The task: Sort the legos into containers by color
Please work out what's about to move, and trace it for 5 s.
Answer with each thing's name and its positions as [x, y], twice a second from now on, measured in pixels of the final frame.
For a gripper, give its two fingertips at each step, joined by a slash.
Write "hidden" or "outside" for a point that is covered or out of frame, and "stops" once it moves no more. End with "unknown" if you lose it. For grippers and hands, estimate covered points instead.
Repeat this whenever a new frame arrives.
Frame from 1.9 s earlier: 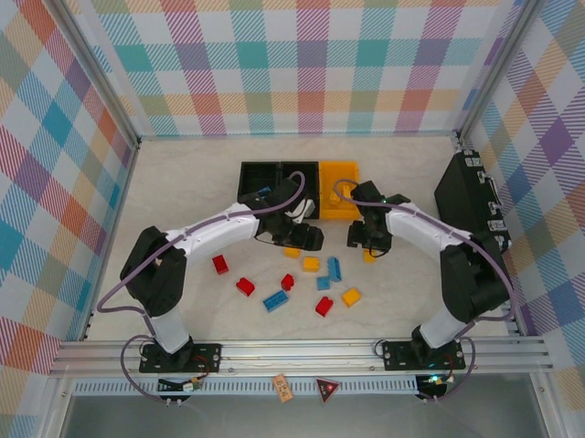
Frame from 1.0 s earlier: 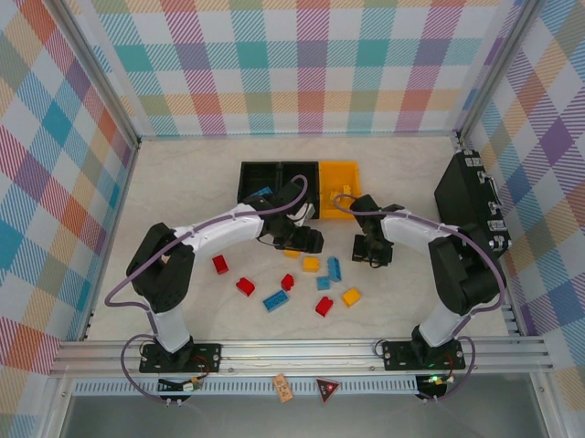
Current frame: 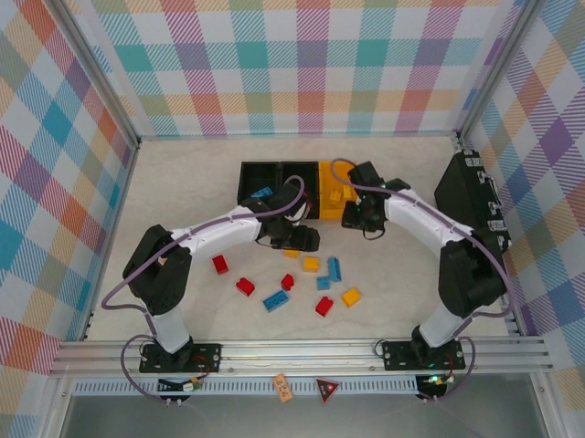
robot's left gripper: [293, 245]/[314, 247] [286, 242]/[307, 244] [281, 244]/[303, 245] [278, 241]/[300, 241] [239, 235]/[261, 231] [212, 251]/[235, 243] [208, 268]/[231, 260] [215, 268]/[225, 265] [240, 225]/[251, 223] [277, 200]/[287, 199] [296, 194]/[306, 193]
robot's right gripper: [349, 224]/[361, 226] [332, 187]/[342, 189] [330, 181]/[342, 184] [327, 176]/[342, 181] [327, 174]/[343, 179] [313, 215]/[328, 217] [303, 233]/[317, 232] [301, 234]/[315, 233] [311, 228]/[326, 228] [323, 221]/[338, 225] [329, 223]/[345, 227]

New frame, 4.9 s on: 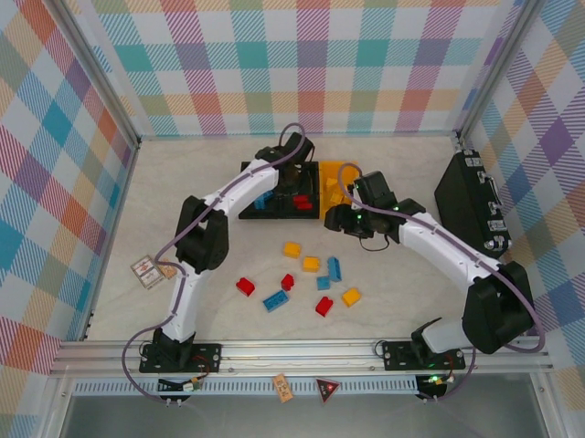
small red lego brick: [287, 282] [287, 282] [287, 282] [287, 282] [287, 282] [287, 282] [286, 282] hidden hidden hidden [303, 185]
robot's left gripper: [295, 193]/[305, 191] [299, 193]/[313, 191] [294, 196]/[311, 193] [283, 209]/[300, 206] [274, 235]/[292, 234] [272, 271]/[292, 275] [276, 282]/[292, 288] [288, 268]/[294, 270] [289, 213]/[295, 213] [295, 182]/[302, 182] [296, 182]/[304, 181]
robot's right gripper: [328, 223]/[343, 227] [332, 223]/[347, 227] [331, 225]/[347, 229] [334, 236]/[350, 240] [331, 243]/[347, 246] [331, 274]/[346, 275] [331, 275]/[347, 277] [330, 273]/[345, 276] [321, 237]/[336, 241] [324, 213]/[340, 218] [326, 212]/[342, 217]

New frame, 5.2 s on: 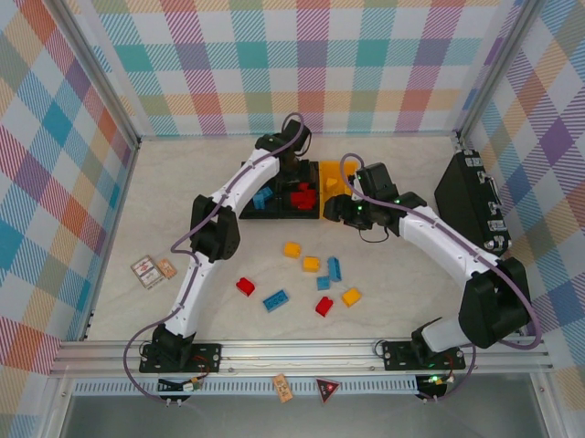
red lego brick: [245, 287] [245, 287] [245, 287] [245, 287] [245, 287] [246, 287] [253, 277] [271, 235] [286, 201] [291, 193] [295, 186]
robot's left gripper: [293, 181]/[307, 180] [287, 181]/[302, 179] [263, 203]/[280, 201] [236, 242]/[256, 237] [226, 285]/[251, 275] [237, 292]/[257, 284] [248, 277]/[257, 274] [266, 230]/[275, 228] [281, 194]/[290, 192] [289, 178]/[297, 176] [286, 178]/[299, 175]
robot's right gripper: [327, 212]/[342, 217] [327, 212]/[343, 217] [324, 214]/[339, 218] [306, 232]/[320, 233] [303, 239]/[316, 239] [305, 242]/[319, 242] [306, 242]/[320, 242] [311, 236]/[325, 236] [319, 220]/[334, 222] stops

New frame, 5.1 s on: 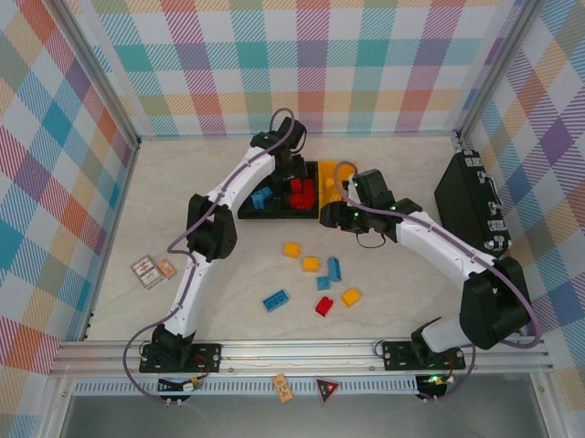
small blue lego brick: hidden hidden [217, 239] [217, 239] [217, 239] [217, 239] [220, 231] [234, 193] [245, 189] [256, 186] [262, 184]
robot's left gripper: [286, 178]/[299, 175] [285, 177]/[300, 174] [267, 201]/[283, 198] [222, 227]/[239, 222] [206, 238]/[226, 231] [211, 242]/[223, 238] [211, 238]/[220, 236] [229, 194]/[237, 191] [248, 184]/[256, 181] [256, 176]/[264, 173] [254, 181]/[268, 177]
robot's right gripper: [322, 219]/[337, 222] [323, 219]/[339, 223] [325, 225]/[342, 228] [296, 234]/[310, 234] [284, 234]/[297, 233] [284, 234]/[298, 233] [285, 234]/[298, 233] [288, 228]/[303, 227] [295, 224]/[310, 223] [299, 221]/[315, 221] [300, 220]/[315, 221]

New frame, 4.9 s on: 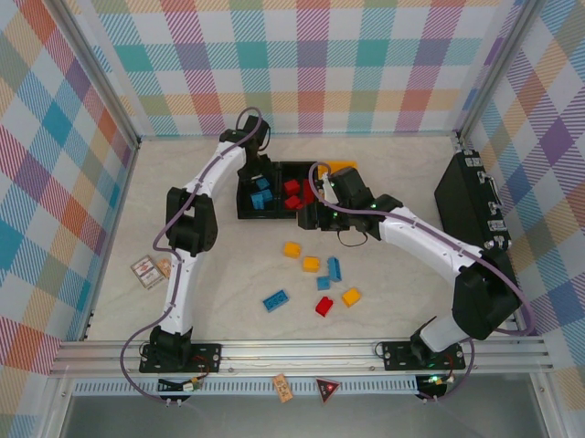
yellow lego brick: [292, 250] [292, 250] [292, 250] [292, 250] [292, 250] [290, 250] [289, 247] [298, 229] hidden hidden [336, 194]
robot's left gripper: [254, 181]/[267, 177] [254, 177]/[268, 172] [254, 203]/[269, 199] [242, 237]/[258, 232] [230, 256]/[246, 250] [228, 262]/[245, 256] [231, 264]/[247, 257] [256, 256]/[271, 251] [280, 249]/[295, 246] stops
robot's right gripper: [300, 220]/[315, 221] [303, 220]/[319, 221] [311, 229]/[328, 230] [303, 244]/[321, 244] [285, 249]/[302, 250] [277, 247]/[294, 247] [280, 250]/[292, 249] [302, 219]/[314, 219] [334, 197]/[347, 199] [336, 196]/[349, 198] [336, 193]/[353, 195]

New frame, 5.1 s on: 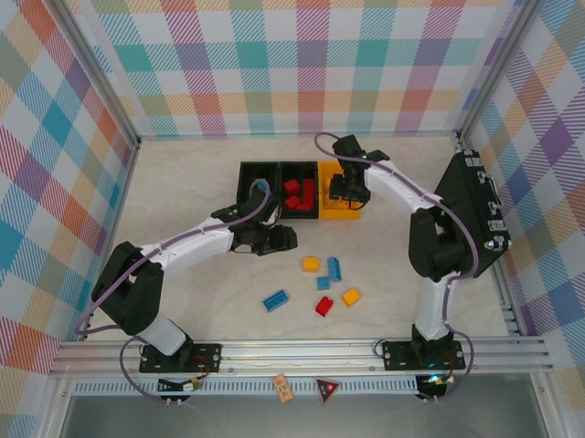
yellow lego brick: [311, 264] [311, 264] [311, 264] [310, 264] [310, 260] [322, 224] [333, 191] [338, 176] stops
robot's left gripper: [278, 248]/[293, 245] [274, 253]/[290, 251] [258, 271]/[276, 269] [256, 274]/[274, 272] [255, 276]/[273, 273] [260, 268]/[278, 266] [283, 234]/[300, 231] [290, 227]/[307, 224] [287, 227]/[304, 224] [284, 228]/[301, 225] [274, 240]/[291, 240]
robot's right gripper: [337, 196]/[354, 197] [338, 220]/[355, 222] [308, 249]/[326, 250] [301, 261]/[321, 261] [300, 264]/[313, 263] [300, 237]/[313, 237] [328, 181]/[340, 183] [332, 167]/[344, 168] [336, 171]/[350, 172] [335, 170]/[352, 171] [331, 182]/[348, 184]

